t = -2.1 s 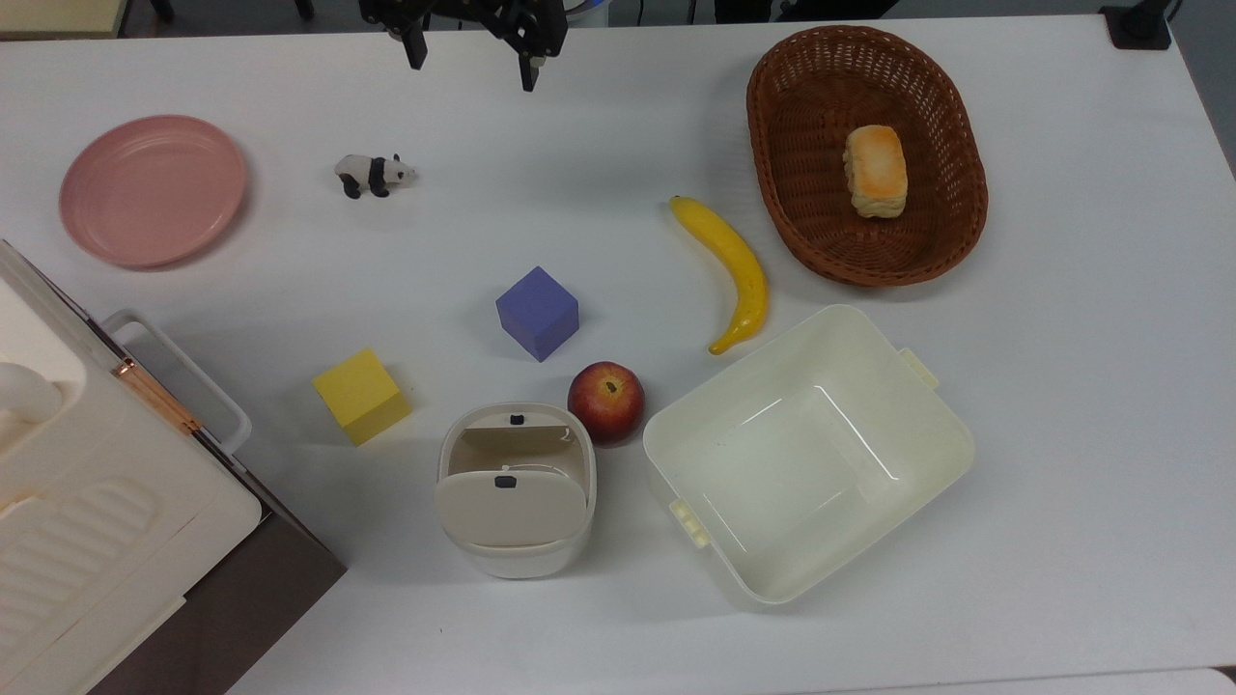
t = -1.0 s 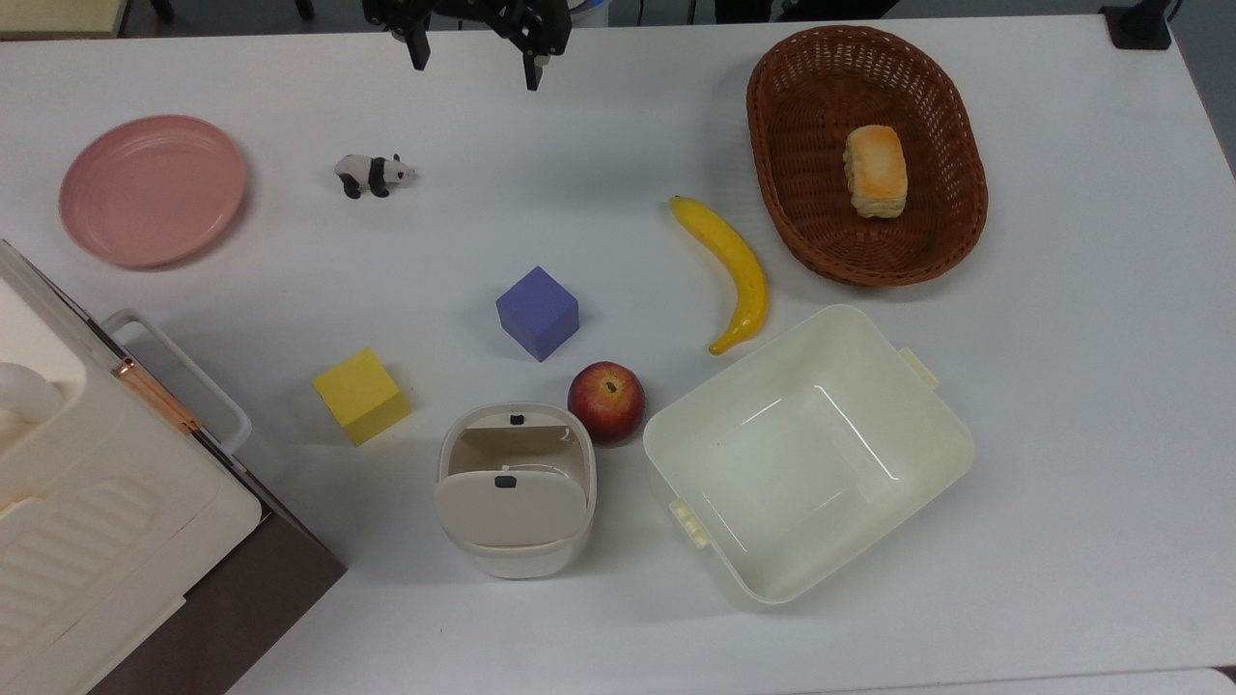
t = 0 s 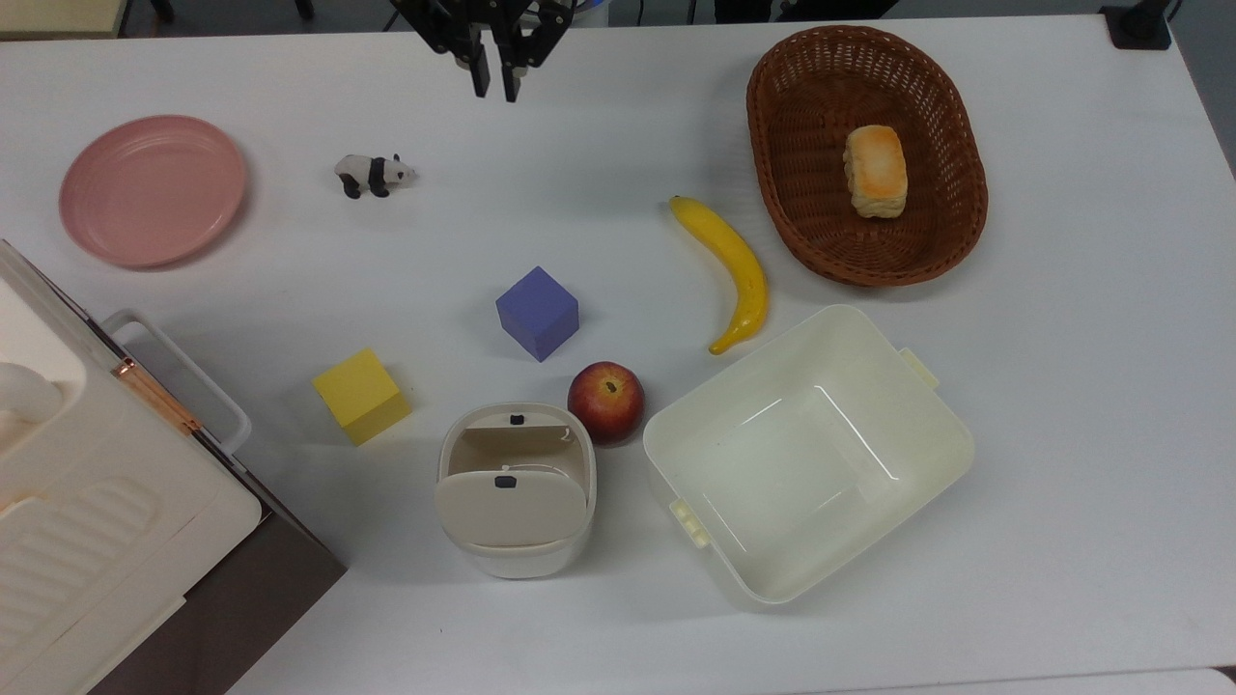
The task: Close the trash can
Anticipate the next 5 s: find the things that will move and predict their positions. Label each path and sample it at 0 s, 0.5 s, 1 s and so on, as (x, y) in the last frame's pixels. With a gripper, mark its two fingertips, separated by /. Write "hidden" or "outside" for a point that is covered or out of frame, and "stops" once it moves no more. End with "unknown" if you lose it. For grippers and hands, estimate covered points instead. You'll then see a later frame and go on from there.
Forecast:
gripper: (486, 93)/(512, 97) (495, 105)/(496, 105) (473, 168)/(474, 168) (420, 292)/(420, 292) (411, 340)/(413, 340) (426, 420)/(427, 420) (477, 475)/(478, 475) (482, 483)/(483, 483) (483, 488)/(485, 488) (485, 493)/(486, 493) (498, 476)/(499, 476)

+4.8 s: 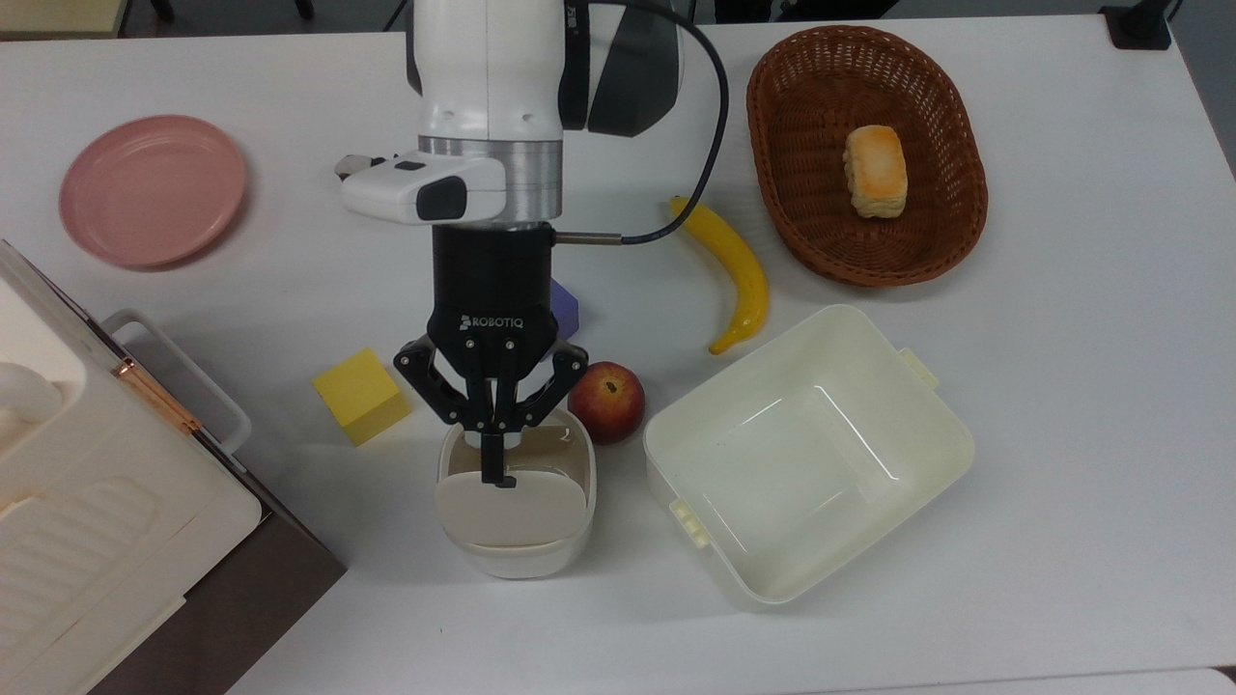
white trash can lid: (512, 508) (512, 508) (512, 508) (512, 508) (512, 506) (512, 502) (512, 498) (512, 484) (512, 476) stops
gripper: (492, 481)/(493, 481) (490, 475)/(491, 475) (486, 470)/(487, 470) (483, 469)/(484, 469) (487, 491)/(488, 491) (489, 496)/(490, 496) (491, 499)/(492, 499) (500, 493)/(501, 494) (499, 471)/(500, 471) (500, 465)/(501, 465) (502, 446)/(502, 446)

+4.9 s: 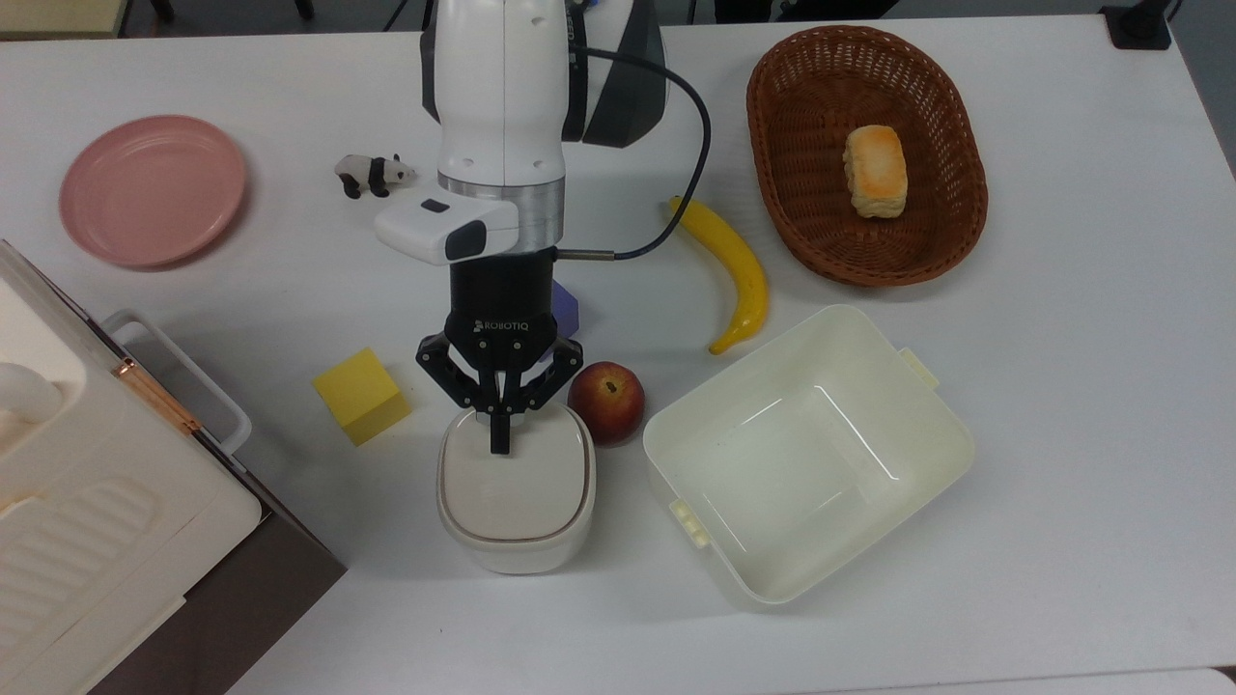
gripper: (502, 451)/(502, 451) (503, 434)/(505, 434) (505, 433)/(506, 433) (507, 432)/(508, 432) (508, 430)/(509, 430) (487, 361)/(488, 361) (494, 222)/(496, 222) (495, 102)/(533, 105) (449, 70)/(555, 78) (421, 55)/(525, 69) (420, 54)/(525, 69)

